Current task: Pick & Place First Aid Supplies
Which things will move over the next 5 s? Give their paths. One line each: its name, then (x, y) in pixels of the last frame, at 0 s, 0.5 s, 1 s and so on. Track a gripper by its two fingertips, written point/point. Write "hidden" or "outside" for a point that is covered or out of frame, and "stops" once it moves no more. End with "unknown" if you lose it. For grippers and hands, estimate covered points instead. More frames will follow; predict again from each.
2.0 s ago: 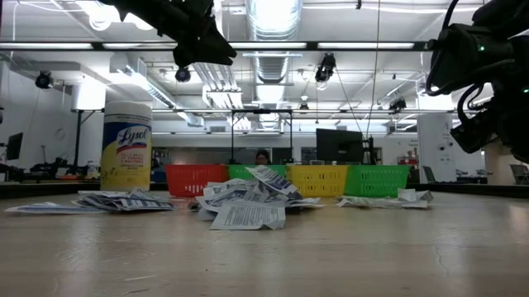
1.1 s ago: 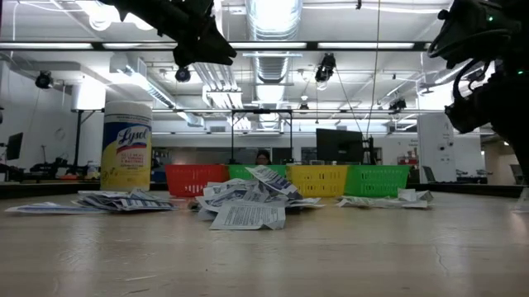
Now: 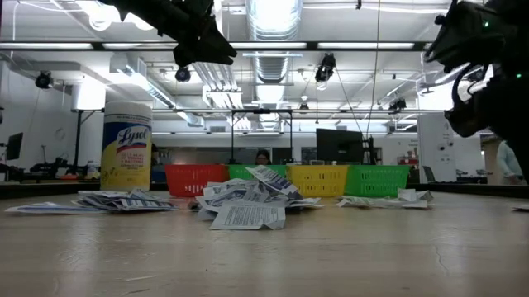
small wrapped bandage: (526, 208) (527, 206) (526, 205) (526, 205) (524, 207) (514, 205) (513, 205) (513, 205) (514, 204) (501, 192) (441, 144)
robot's right gripper: outside outside outside outside (521, 209)/(527, 209) (504, 187)/(515, 190) (507, 187)/(523, 192) (515, 199)/outside outside outside (453, 162)/(453, 162)

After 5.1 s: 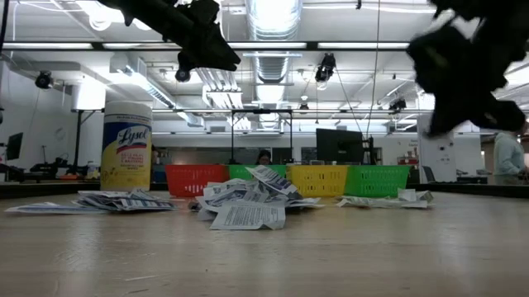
small wrapped bandage: (429, 134) (382, 21) (341, 38) (303, 54) (270, 65) (262, 71) (261, 74) (264, 78) (264, 78) (264, 78) (260, 81)
robot's left gripper: (235, 67)/(239, 61) (241, 57)/(243, 48) (244, 50)/(246, 40) (247, 44)/(249, 33) (246, 46)/(248, 34) (237, 64)/(242, 53) (245, 76)/(251, 63) (248, 71)/(256, 53) (255, 77)/(263, 58) (257, 81)/(264, 64) (260, 73)/(261, 73)
robot's right gripper: (429, 136)/(429, 136) (378, 21)/(378, 21) (356, 20)/(356, 20) (295, 59)/(295, 59) (265, 67)/(265, 67) (263, 75)/(263, 75) stops

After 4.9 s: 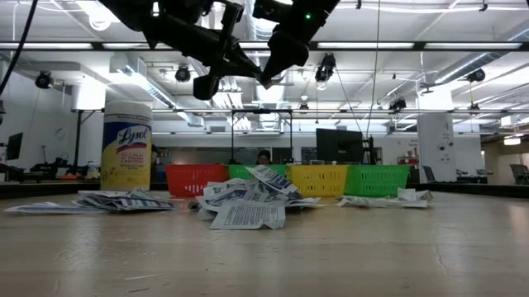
small wrapped bandage: (264, 78) (247, 97) (230, 116) hidden hidden hidden hidden hidden hidden hidden hidden
robot's left gripper: (260, 74)/(261, 73) (259, 76)/(259, 76) (238, 104)/(238, 104) (204, 131)/(204, 131) (199, 168)/(199, 168) (203, 172)/(204, 171) (203, 164)/(214, 160) (205, 122)/(216, 117) (216, 83)/(223, 76) (227, 71)/(232, 63) (234, 54)/(237, 45)
robot's right gripper: (262, 79)/(262, 79) (265, 82)/(265, 82) (298, 100)/(298, 100) (318, 105)/(318, 105) (344, 77)/(344, 77) (364, 74)/(364, 74) (374, 90)/(374, 90) (395, 105)/(395, 105) (470, 97)/(470, 97) (515, 104)/(512, 110) outside

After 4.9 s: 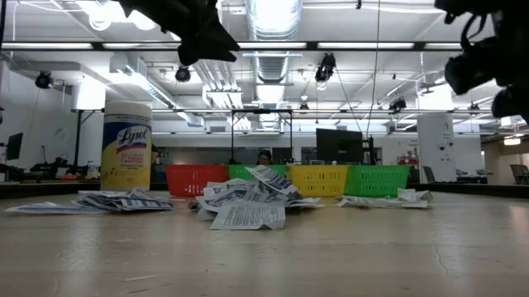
narrow wrapped bandage: hidden hidden hidden hidden hidden hidden hidden (471, 148) (339, 84) (312, 76) (285, 67)
robot's left gripper: (234, 57)/(238, 48) (231, 49)/(235, 40) (230, 56)/(234, 47) (230, 58)/(234, 48) (232, 54)/(236, 44) (232, 54)/(236, 44) (232, 54)/(236, 44) (237, 53)/(239, 40) (253, 34)/(252, 18) (252, 42)/(252, 26) (250, 50)/(251, 36)
robot's right gripper: outside outside outside outside outside outside outside (456, 138)/(456, 138) (350, 95)/(350, 95) (300, 69)/(300, 69) (273, 66)/(273, 66)

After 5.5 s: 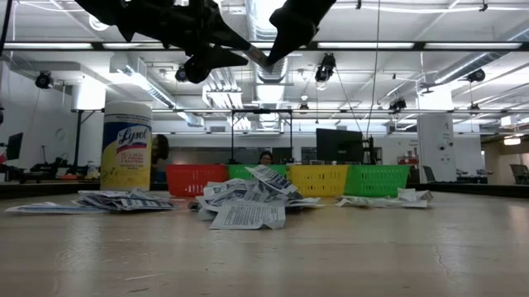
narrow wrapped bandage: (259, 59) (257, 58) (256, 57) (256, 57) (242, 86) (218, 131) (205, 162) hidden hidden hidden hidden
robot's left gripper: (247, 60)/(249, 46) (251, 67)/(255, 55) (254, 58)/(255, 58) (255, 57)/(255, 57) (250, 69)/(250, 69) (207, 132)/(207, 132) (202, 166)/(202, 166) (204, 171)/(206, 170) (193, 171)/(205, 167) (200, 165)/(211, 161) (188, 163)/(192, 164)
robot's right gripper: (270, 62)/(270, 62) (269, 61)/(269, 61) (266, 60)/(266, 60) (269, 61)/(269, 61) (279, 76)/(280, 75) (307, 92)/(307, 89) (308, 92)/(309, 90) (308, 92)/(309, 91) (322, 97)/(322, 95) stops

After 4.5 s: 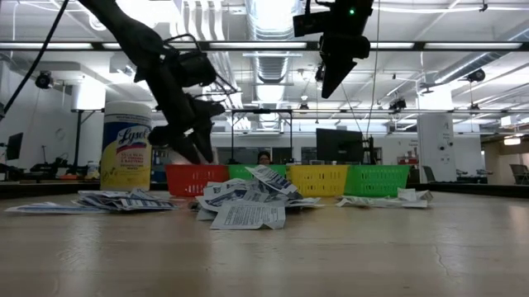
white bandage packet: (364, 201) (364, 201) (364, 201) (364, 201) (364, 201) (364, 201) (364, 201) (364, 201) (364, 201) (364, 201) (354, 180)
robot's left gripper: (200, 165)/(211, 161) (188, 163)/(192, 164) (193, 163)/(193, 162) (209, 132)/(210, 127) (209, 91)/(211, 81) (202, 86)/(203, 74) stops
robot's right gripper: (326, 98)/(325, 96) (325, 97)/(325, 96) (325, 97)/(324, 96) (339, 102)/(338, 102) (387, 105)/(381, 109) (369, 134)/(365, 136) (371, 170)/(367, 170) (372, 191)/(370, 191) (373, 200)/(371, 198) (376, 208)/(375, 206) (372, 197)/(372, 197)

